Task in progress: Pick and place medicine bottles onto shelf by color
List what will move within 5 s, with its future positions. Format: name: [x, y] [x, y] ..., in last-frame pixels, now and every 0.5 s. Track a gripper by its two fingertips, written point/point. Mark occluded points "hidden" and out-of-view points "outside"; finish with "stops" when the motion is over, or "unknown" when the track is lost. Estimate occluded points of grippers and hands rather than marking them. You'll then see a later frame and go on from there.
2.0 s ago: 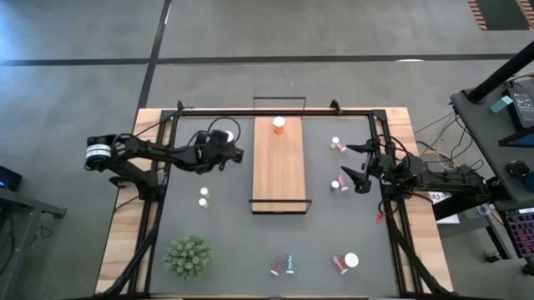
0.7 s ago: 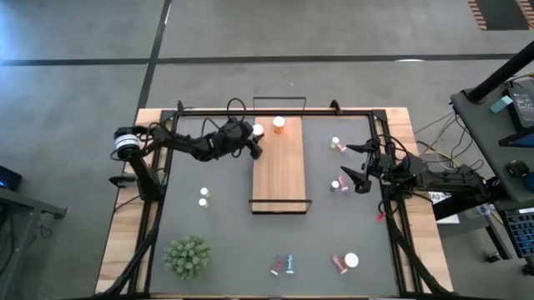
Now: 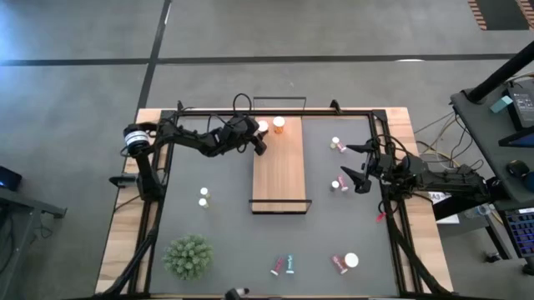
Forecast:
left gripper: [269, 131]/[258, 124] [268, 129]/[257, 122] [268, 129]/[257, 122] [269, 129]/[258, 122] [270, 129]/[259, 122] [270, 129]/[259, 122] [270, 130]/[258, 121] [271, 132]/[256, 119] [264, 137]/[248, 122] [246, 155]/[231, 138] [225, 173]/[219, 155]

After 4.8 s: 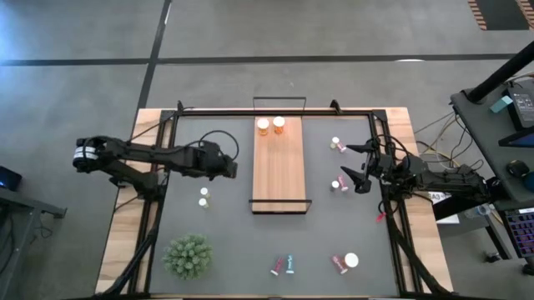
left gripper: [232, 171]/[222, 153] [212, 178]/[214, 159] [207, 178]/[216, 162] [204, 179]/[217, 165] [202, 179]/[217, 167] [200, 179]/[216, 168] [204, 178]/[216, 164] [209, 178]/[217, 163] [203, 183]/[218, 173] [202, 187]/[215, 181] [200, 192]/[213, 190]

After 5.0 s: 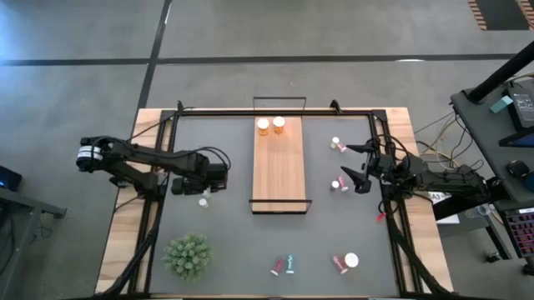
left gripper: [200, 192]/[213, 190] [202, 191]/[211, 190] [203, 187]/[211, 186] [217, 170]/[224, 168] [234, 158]/[240, 155] [247, 153]/[253, 148] [257, 148]/[263, 143] [261, 147]/[266, 142] [252, 154]/[257, 149] [244, 158]/[250, 153] [244, 159]/[249, 154]

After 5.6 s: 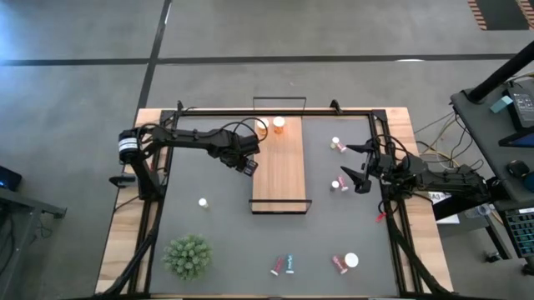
small yellow bottle with white cap: hidden hidden hidden hidden [237, 163] [237, 162] [240, 159] [254, 155] [267, 152] [276, 151] [276, 144]
left gripper: [243, 159]/[248, 154] [243, 159]/[248, 154] [246, 163]/[249, 156] [241, 168]/[239, 161] [243, 166]/[237, 160] [242, 165]/[237, 159] [246, 161]/[241, 155] [259, 153]/[254, 149] [273, 152]/[267, 147] [282, 151]/[276, 145] [283, 145]/[276, 139]

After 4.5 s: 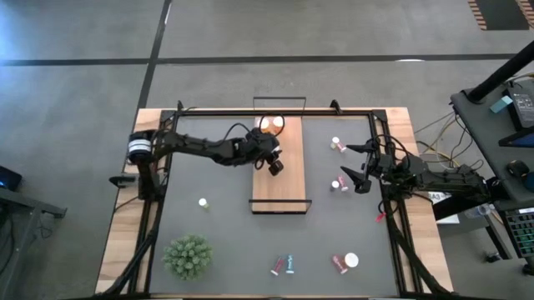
left gripper: [282, 151]/[276, 145] [283, 145]/[276, 139] [283, 146]/[276, 139] [283, 146]/[276, 140] [284, 148]/[276, 140] [286, 145]/[276, 136] [287, 143]/[276, 132] [288, 140]/[275, 128] [287, 137]/[273, 124] [273, 142]/[260, 127] [245, 159]/[238, 144]

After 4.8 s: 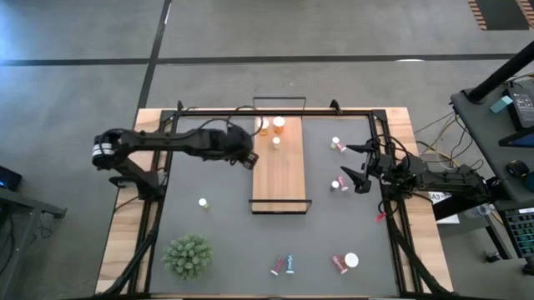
left gripper: [254, 152]/[243, 135] [232, 171]/[232, 159] [211, 189]/[221, 182] [199, 201]/[214, 199] [201, 203]/[212, 203] [206, 197]/[214, 198] [218, 180]/[225, 179] [229, 164]/[236, 160] [244, 150]/[249, 145] [258, 144]/[263, 139] [261, 144]/[266, 139]

